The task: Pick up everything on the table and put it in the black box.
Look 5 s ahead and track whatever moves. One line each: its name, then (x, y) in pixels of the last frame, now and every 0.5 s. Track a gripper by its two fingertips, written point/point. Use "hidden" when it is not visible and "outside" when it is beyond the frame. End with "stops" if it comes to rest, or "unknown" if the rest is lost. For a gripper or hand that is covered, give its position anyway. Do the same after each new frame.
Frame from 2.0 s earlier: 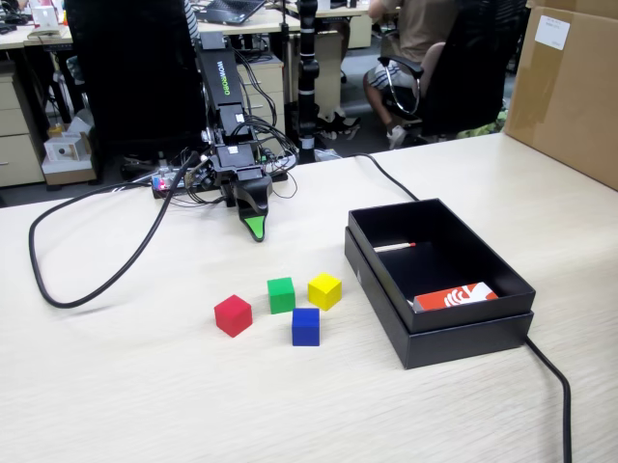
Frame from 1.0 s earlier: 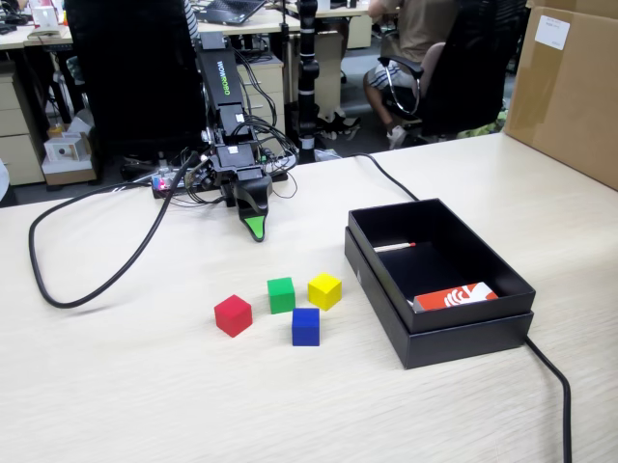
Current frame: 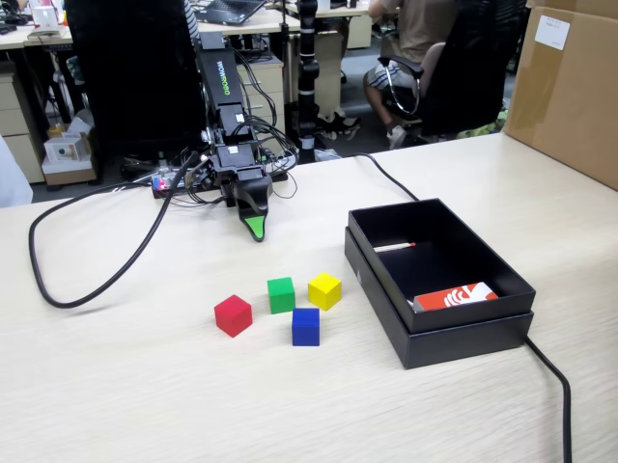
red cube: (233, 315) (233, 315) (233, 315) (232, 315) (258, 297) (386, 233) (430, 266) stops
black robot gripper: (259, 240)/(262, 214) (252, 234)/(255, 235) (241, 276)/(254, 285) (230, 304)/(249, 321) (254, 295)/(269, 308) (379, 233)/(405, 233) (409, 264)/(443, 253) (332, 239)/(359, 235) (313, 258)/(341, 267) (316, 268)/(345, 279) (317, 283)/(347, 297)

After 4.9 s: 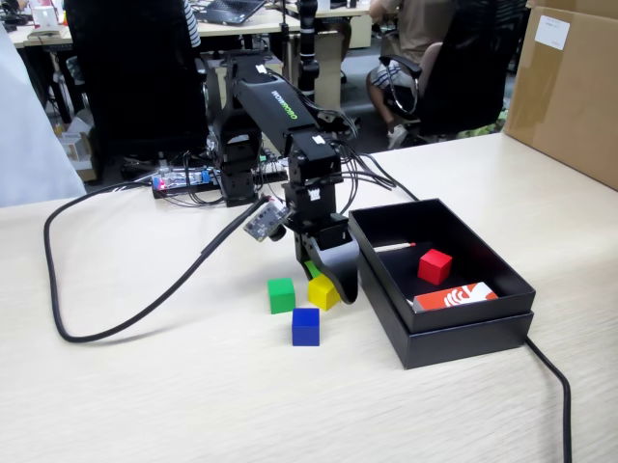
yellow cube: (324, 291) (322, 262) (354, 244) (395, 228) (407, 260) stops
green cube: (281, 295) (281, 295) (281, 295) (281, 295) (281, 295) (281, 295) (292, 289) (344, 258) (397, 226) (432, 245) (438, 252)
black robot gripper: (318, 287)/(350, 303) (315, 267)/(337, 276) (347, 249)/(368, 253) (386, 231)/(409, 231) (375, 242)/(406, 238) (301, 234)/(323, 233) (281, 280)/(299, 292) (335, 255)/(356, 260) (388, 229)/(413, 228) (412, 245)/(452, 239) (331, 251)/(351, 245)

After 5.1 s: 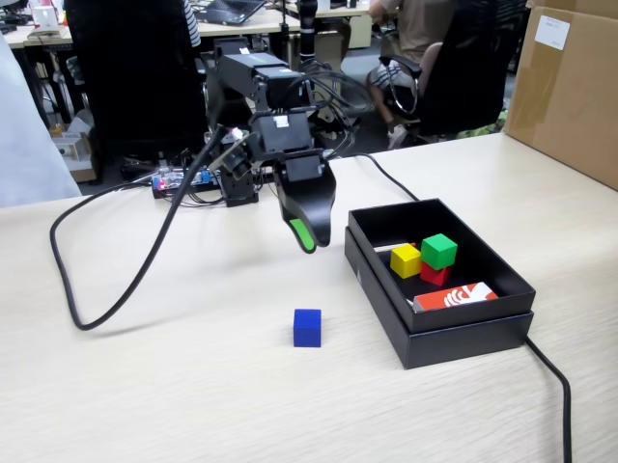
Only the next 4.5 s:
green cube: (438, 252) (438, 252) (438, 252) (441, 255) (452, 270) (461, 282) stops
blue cube: (307, 328) (307, 326) (318, 294) (377, 200) (396, 223) (411, 241) stops
black robot gripper: (310, 252)/(323, 246) (300, 310)/(315, 326) (313, 294)/(324, 309) (369, 199)/(391, 202) (373, 193)/(397, 187) (355, 188)/(376, 174) (268, 195)/(268, 176) (257, 235)/(257, 214) (259, 240)/(258, 212) (259, 241)/(258, 212)

